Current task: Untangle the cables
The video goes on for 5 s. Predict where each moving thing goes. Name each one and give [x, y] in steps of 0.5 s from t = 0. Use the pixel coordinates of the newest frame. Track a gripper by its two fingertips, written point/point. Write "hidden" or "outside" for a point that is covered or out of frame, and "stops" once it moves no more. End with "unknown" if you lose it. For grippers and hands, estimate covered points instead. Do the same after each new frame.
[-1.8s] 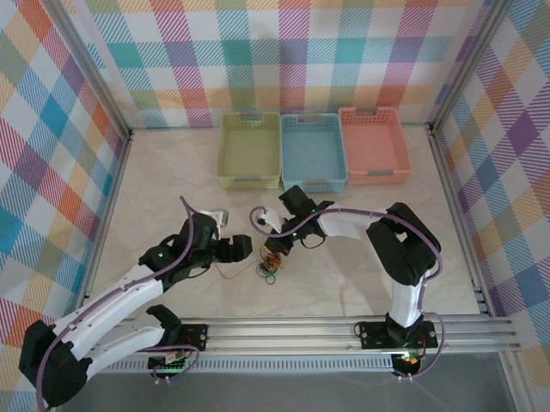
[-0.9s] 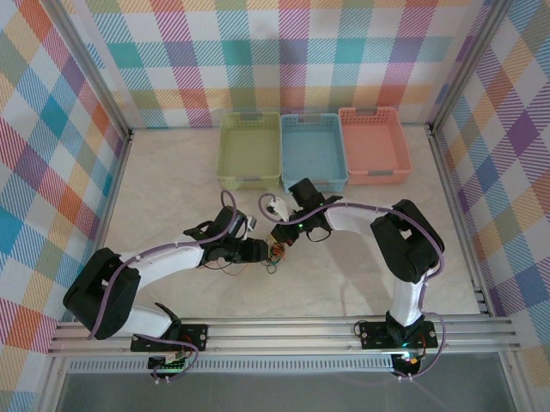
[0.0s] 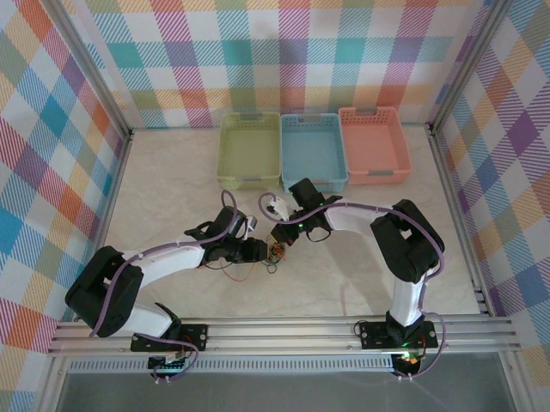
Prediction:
green cable: [272, 259] [272, 259] [272, 259] [272, 259] [272, 259] [272, 259] [272, 259] [266, 242] [248, 235] [273, 248] [301, 258]
black cable: [274, 253] [274, 253] [274, 253] [274, 253] [274, 253] [274, 253] [274, 253] [269, 239] [259, 232] [281, 237] [302, 242]
long orange cable: [242, 267] [239, 266] [242, 268] [242, 267] [243, 267] [243, 267] [243, 267] [244, 253] [228, 253] [233, 269] [246, 280]
short orange cable: [277, 251] [277, 251] [277, 251] [277, 251] [277, 251] [277, 251] [277, 251] [271, 236] [249, 229] [266, 245] [288, 258]
robot's left gripper: [256, 254]/[266, 253] [260, 249]/[268, 248] [259, 255]/[265, 254] [259, 256]/[265, 255] [252, 261]/[261, 260] [249, 264]/[257, 264] [255, 263]/[262, 262] [258, 246]/[258, 246] [231, 237]/[231, 237] [199, 239]/[199, 239] [173, 228]/[174, 228]
robot's right gripper: [272, 236]/[272, 236] [272, 236]/[272, 236] [272, 236]/[272, 236] [272, 236]/[272, 236] [272, 236]/[272, 236] [272, 236]/[272, 236] [272, 236]/[272, 236] [275, 235]/[275, 234] [297, 218]/[297, 217] [316, 207]/[316, 207] [342, 210]/[343, 210]

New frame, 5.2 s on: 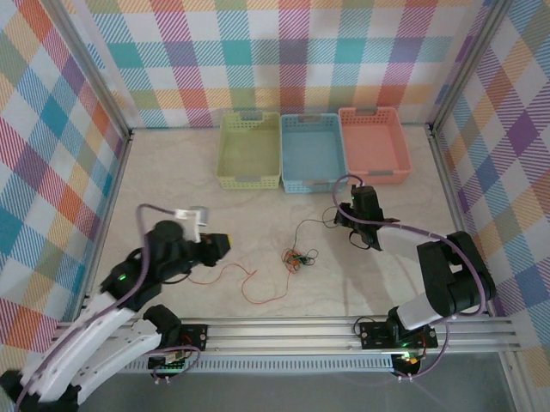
green cable: [302, 258] [303, 258] [302, 256] [292, 239] [281, 242] [272, 245] [272, 244] [272, 243] [280, 235] [296, 221] [309, 222]
black cable: [303, 242] [304, 243] [303, 242] [292, 235] [280, 240] [270, 244] [269, 242] [268, 241] [267, 238] [267, 235] [251, 237]
long orange cable: [249, 280] [254, 282] [254, 280] [249, 272] [244, 272] [241, 272] [241, 272] [241, 271] [238, 267] [233, 259] [224, 259]
short orange cable: [290, 259] [292, 259] [291, 256] [280, 244] [269, 244] [261, 245] [262, 244] [262, 242] [259, 236] [254, 226] [237, 229]
robot's left gripper: [226, 236]/[231, 236] [274, 261]/[289, 263] [288, 269]/[296, 270] [281, 251]/[281, 251] [267, 247]/[267, 247] [260, 250]/[261, 250] [261, 251]/[261, 251] [261, 251]/[261, 251] [256, 248]/[256, 248] [242, 240]/[242, 240] [216, 238]/[216, 238]
robot's right gripper: [341, 210]/[342, 210] [327, 202]/[336, 203] [324, 202]/[332, 202] [300, 210]/[307, 206] [275, 239]/[278, 230] [273, 241]/[275, 235] [270, 242]/[272, 237] [269, 240]/[269, 240] [300, 216]/[300, 216] [338, 204]/[339, 205] [363, 209]/[363, 209]

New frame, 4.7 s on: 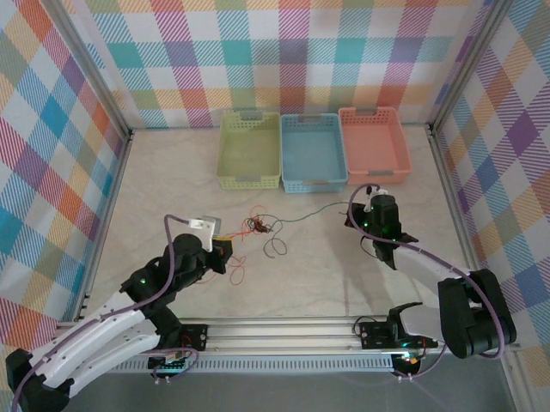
green cable: [301, 216] [316, 227] [330, 237] [327, 232] [329, 226] [343, 201] [366, 137] [363, 141] [360, 154] stops
black cable: [266, 233] [237, 240] [209, 245] [216, 235] [238, 237] [241, 235] [241, 235] [242, 235] [242, 235] [240, 234] [258, 225]
long orange cable: [231, 257] [218, 260] [206, 264] [218, 262] [232, 264] [234, 263] [234, 262] [234, 262] [234, 262] [233, 261] [234, 253]
short orange cable: [253, 223] [224, 234] [197, 244] [222, 247] [247, 249] [249, 246] [248, 246] [248, 246] [247, 246] [246, 245] [261, 229]
robot's left gripper: [230, 240]/[231, 240] [208, 238]/[209, 238] [192, 237]/[192, 237] [212, 239]/[212, 239] [238, 243]/[238, 243] [239, 239]/[240, 239] [239, 239]/[239, 239] [236, 240]/[237, 240] [236, 240]/[237, 240] [235, 239]/[236, 239] [250, 222]/[250, 222]
robot's right gripper: [352, 206]/[353, 206] [366, 210]/[367, 211] [378, 213]/[379, 214] [373, 210]/[373, 211] [366, 202]/[366, 203] [385, 169]/[386, 169] [425, 93]/[426, 94] [414, 96]/[414, 96] [389, 138]/[397, 142] [389, 136]/[400, 143] [320, 183]/[330, 183]

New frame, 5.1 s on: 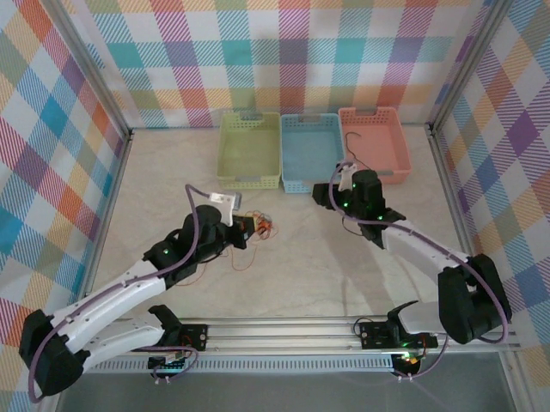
black cable: [261, 223] [271, 230] [272, 230] [267, 228] [265, 226] [264, 225] [262, 222] [264, 213] [263, 212] [263, 213] [267, 215]
long orange cable: [234, 251] [241, 255] [241, 255] [238, 253] [237, 252] [237, 252] [235, 251] [231, 245] stops
short orange cable: [264, 227] [273, 235] [273, 234] [268, 230] [265, 227] [264, 227] [263, 224] [276, 209] [288, 204] [293, 204] [296, 204]
robot's left gripper: [253, 219]/[253, 219] [268, 225]/[268, 225] [267, 227]/[267, 227] [257, 222]/[258, 222] [254, 222]/[254, 222] [254, 222]/[254, 222] [246, 222]/[246, 222] [236, 220]/[237, 220] [222, 215]/[223, 215] [221, 217]/[221, 217] [222, 220]/[223, 220]
robot's right gripper: [315, 186]/[325, 185] [289, 202]/[298, 195] [277, 219]/[282, 209] [279, 224]/[283, 212] [275, 229]/[278, 216] [271, 229]/[273, 223] [281, 218]/[281, 217] [317, 198]/[318, 198] [354, 194]/[355, 194] [365, 196]/[365, 196] [363, 195]/[363, 196]

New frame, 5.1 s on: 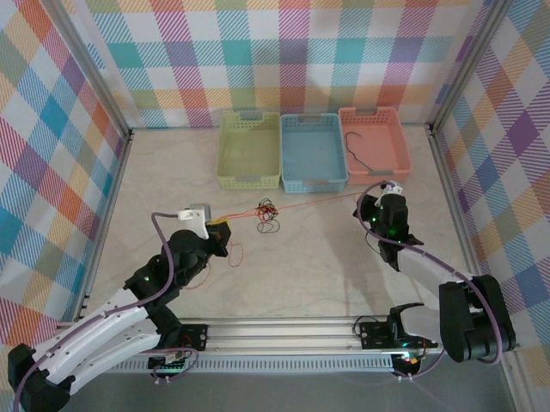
black cable: [267, 215] [278, 221] [289, 227] [297, 229] hidden hidden [254, 221] [216, 229] [204, 229] [213, 228] [227, 227]
long orange cable: [229, 243] [235, 248] [242, 253] [245, 256] [245, 256] [240, 251] [216, 246] [183, 253] [174, 255] [185, 252] [201, 248]
short orange cable: [297, 204] [307, 208] [317, 213] [322, 215] [322, 215] [315, 215] [295, 214] [276, 213] [272, 213] [265, 219] [255, 226]
robot's left gripper: [226, 220]/[226, 220] [254, 226]/[258, 227] [262, 233]/[276, 236] [296, 241]/[309, 248] [297, 236]/[308, 241] [284, 238]/[284, 239] [197, 220]/[198, 220] [151, 226]/[151, 226] [134, 225]/[134, 225] [196, 198]/[196, 198] [223, 191]/[223, 191]
robot's right gripper: [364, 195]/[364, 195] [366, 199]/[367, 199] [367, 199]/[367, 200] [367, 199]/[367, 200] [367, 198]/[367, 198] [367, 198]/[367, 199] [368, 199]/[368, 199] [375, 201]/[376, 201] [381, 202]/[382, 202] [364, 196]/[370, 199] [304, 196]/[315, 192]

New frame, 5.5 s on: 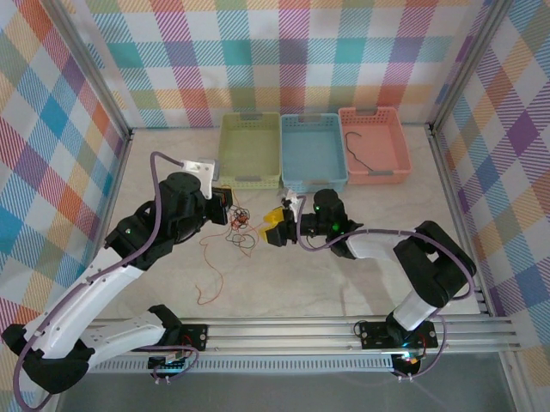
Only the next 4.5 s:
black cable: [240, 226] [242, 226] [243, 226] [252, 214] [242, 211] [173, 240] [136, 258] [183, 253] [231, 248] [253, 245]
long orange cable: [217, 244] [218, 243] [219, 242] [214, 237] [198, 233] [153, 237] [132, 239] [177, 242] [222, 244] [243, 245]
short orange cable: [247, 233] [248, 233] [248, 233] [263, 218] [283, 205] [312, 207] [331, 206] [330, 198] [329, 190] [329, 186]
robot's left gripper: [229, 190]/[229, 190] [232, 189]/[232, 189] [235, 188]/[235, 188] [220, 187]/[220, 187] [180, 196]/[181, 196] [150, 202]/[150, 202] [141, 202]/[141, 202] [210, 197]/[210, 197] [240, 212]/[240, 212] [244, 211]/[244, 211]
robot's right gripper: [260, 231]/[265, 219] [255, 237]/[258, 223] [253, 237]/[255, 231] [266, 222]/[266, 221] [313, 195]/[314, 195] [352, 197]/[353, 197] [356, 203]/[357, 204] [348, 199]/[349, 199] [332, 180]/[333, 180] [335, 120]/[335, 120]

